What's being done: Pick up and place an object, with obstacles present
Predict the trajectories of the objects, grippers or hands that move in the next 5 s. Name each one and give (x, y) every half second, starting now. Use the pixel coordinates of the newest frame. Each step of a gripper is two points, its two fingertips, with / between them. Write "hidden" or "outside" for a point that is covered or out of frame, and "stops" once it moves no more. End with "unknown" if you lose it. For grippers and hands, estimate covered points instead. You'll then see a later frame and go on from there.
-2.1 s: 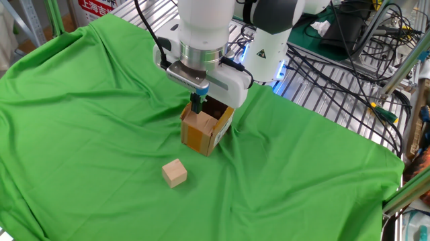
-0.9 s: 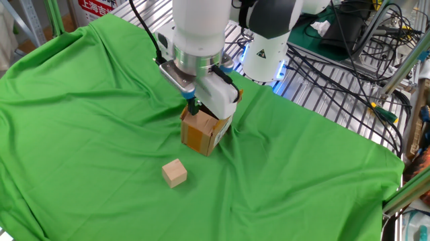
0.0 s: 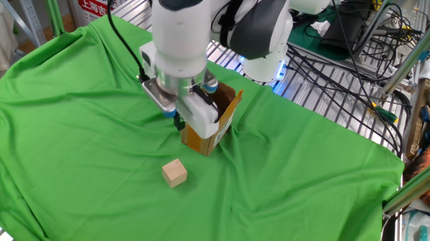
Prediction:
gripper: (179, 126)/(179, 126) (178, 129)/(178, 129) (179, 129)/(179, 129) (179, 129)/(179, 129) (177, 132)/(177, 132) (174, 141)/(174, 141) (174, 148)/(174, 148) (176, 161)/(176, 161) (176, 166)/(176, 166) (176, 170)/(176, 170) (175, 171)/(175, 171)

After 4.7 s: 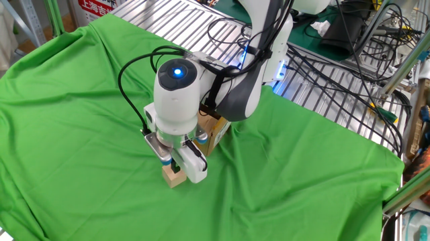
gripper: (175, 170)/(175, 170) (175, 171)/(175, 171) (175, 171)/(175, 171) (175, 171)/(175, 171) (166, 160)/(183, 182) (166, 163)/(183, 186) (166, 165)/(184, 187) (166, 165)/(184, 187) (166, 165)/(184, 187) (166, 165)/(184, 187) (170, 170)/(179, 181)

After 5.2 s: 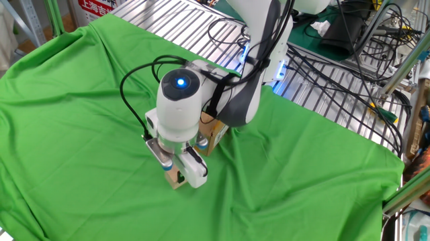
wooden cube: (177, 175) (181, 164) (190, 153) (200, 145) (198, 133) (205, 123) (212, 118) (218, 114) (225, 110) (232, 107) (238, 108)
gripper: (170, 169)/(179, 180) (172, 159)/(181, 170) (183, 146)/(191, 158) (194, 137)/(203, 149) (193, 129)/(201, 142) (196, 116)/(205, 129) (206, 109)/(215, 122) (210, 106)/(219, 118) (209, 107)/(219, 118) (218, 101)/(228, 113) (234, 97)/(245, 108)

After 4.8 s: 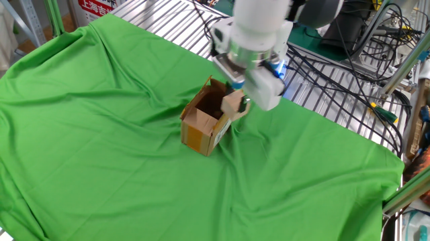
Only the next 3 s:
wooden cube: (235, 106) (242, 112) (249, 118) (249, 126) (249, 133) (246, 134) (235, 138)
gripper: (230, 97)/(240, 109) (239, 99)/(249, 110) (242, 110)/(252, 120) (243, 119)/(253, 130) (243, 125)/(253, 136) stops

